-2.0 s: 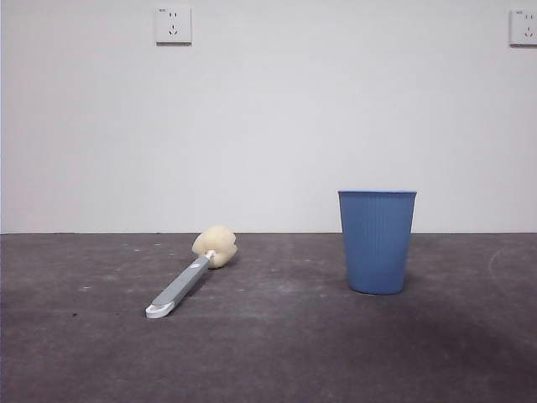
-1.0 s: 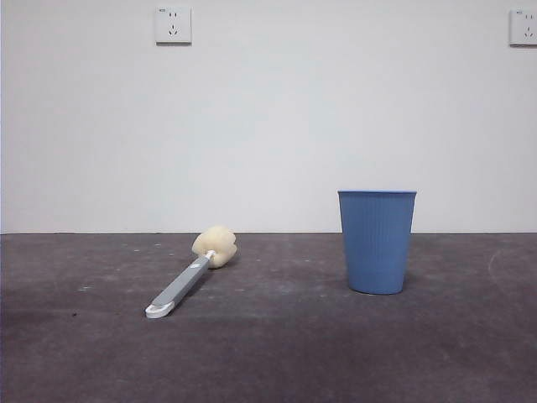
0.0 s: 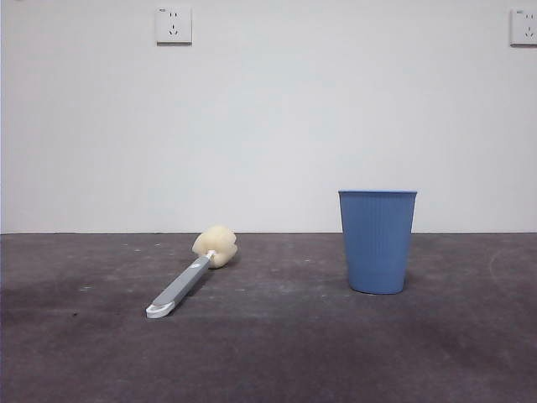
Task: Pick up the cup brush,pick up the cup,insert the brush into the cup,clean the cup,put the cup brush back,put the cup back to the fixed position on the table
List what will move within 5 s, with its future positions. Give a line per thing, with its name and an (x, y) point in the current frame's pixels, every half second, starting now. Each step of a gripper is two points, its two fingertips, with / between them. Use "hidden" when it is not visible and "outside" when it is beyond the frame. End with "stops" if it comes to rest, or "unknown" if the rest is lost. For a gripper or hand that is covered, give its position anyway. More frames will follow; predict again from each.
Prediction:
cup brush with grey handle and cream sponge head: (196, 269) (196, 269) (196, 269) (196, 269) (204, 270) (203, 196) (154, 49) (127, 37) (123, 47) (121, 51) (117, 60)
blue ribbed plastic cup: (377, 240) (377, 240) (377, 240) (377, 240) (377, 240) (377, 240) (377, 240) (377, 240) (377, 240) (374, 235) (368, 221)
left gripper: outside (112, 218)/(192, 206) (123, 287)/(202, 296) (131, 299)/(182, 306) (149, 303)/(174, 308) (147, 220)/(167, 224) (84, 68)/(104, 72) (44, 58)/(63, 57) (32, 65)/(51, 64) (25, 69)/(44, 67) (9, 76)/(26, 76)
right gripper: outside outside outside outside outside outside (449, 59)/(524, 129) (369, 194)/(451, 212) (347, 236)/(422, 245) (336, 233)/(406, 240) (330, 223)/(393, 227)

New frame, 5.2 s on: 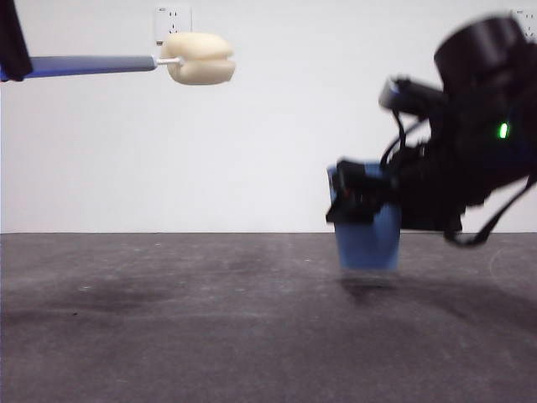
cup brush with grey handle and cream sponge head: (115, 64) (153, 121) (186, 158) (205, 185) (196, 201) (179, 202) (186, 195) (200, 202) (197, 206) (178, 188) (167, 183)
blue ribbed plastic cup: (366, 217) (407, 186) (410, 168) (366, 173) (371, 186) (388, 191) (380, 188) (364, 186) (393, 185) (450, 153) (476, 78)
left gripper: (3, 79)/(20, 79) (0, 123)/(2, 126) (0, 162)/(4, 165) (29, 193)/(40, 199) (12, 210)/(19, 217) (0, 207)/(2, 213) (11, 198)/(18, 204) (19, 213)/(30, 220) (10, 218)/(17, 225) (0, 197)/(3, 202) (40, 200)/(50, 204)
right gripper: (327, 219)/(388, 222) (379, 222)/(422, 210) (408, 223)/(427, 201) (376, 239)/(386, 211) (387, 253)/(392, 222) (401, 255)/(407, 226) (388, 253)/(398, 224) (376, 255)/(385, 224) (401, 250)/(412, 221) (442, 208)/(464, 187) (454, 164)/(482, 151)

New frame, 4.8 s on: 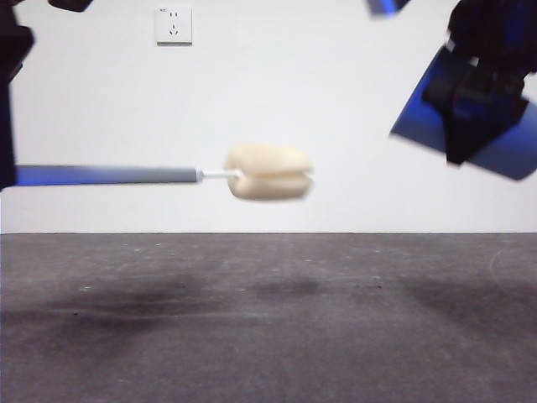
cup brush with grey handle and cream sponge head: (161, 175) (173, 193) (190, 244) (198, 269) stops
blue ribbed plastic cup: (470, 116) (483, 32) (495, 1) (494, 2) (455, 29) (390, 112) (379, 202) (375, 232) (373, 241) stops
left gripper: (0, 186)/(4, 190) (89, 217)/(106, 222) (142, 276)/(163, 281) (153, 305)/(189, 305) (137, 258)/(195, 249) (90, 131)/(143, 112) (44, 44)/(93, 12) (46, 42)/(94, 10) (42, 45)/(91, 13) (39, 47)/(88, 15) (21, 58)/(66, 27)
right gripper: (454, 164)/(482, 151) outside outside outside outside (344, 122)/(427, 126) (339, 209)/(407, 214) (337, 239)/(403, 243) (335, 257)/(403, 257) (336, 239)/(409, 242) (388, 157)/(471, 182)

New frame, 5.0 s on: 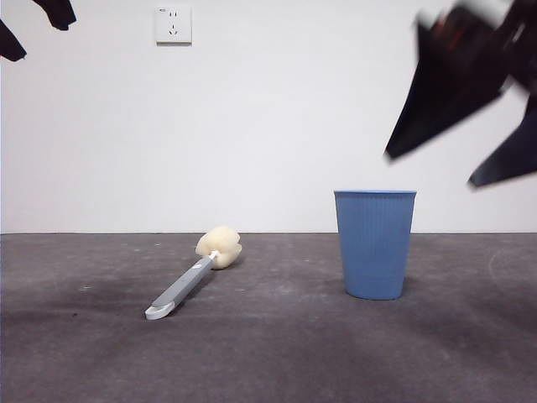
left gripper: (21, 58)/(66, 28) (29, 48)/(53, 14) (32, 36)/(43, 31) outside outside outside outside outside outside outside outside

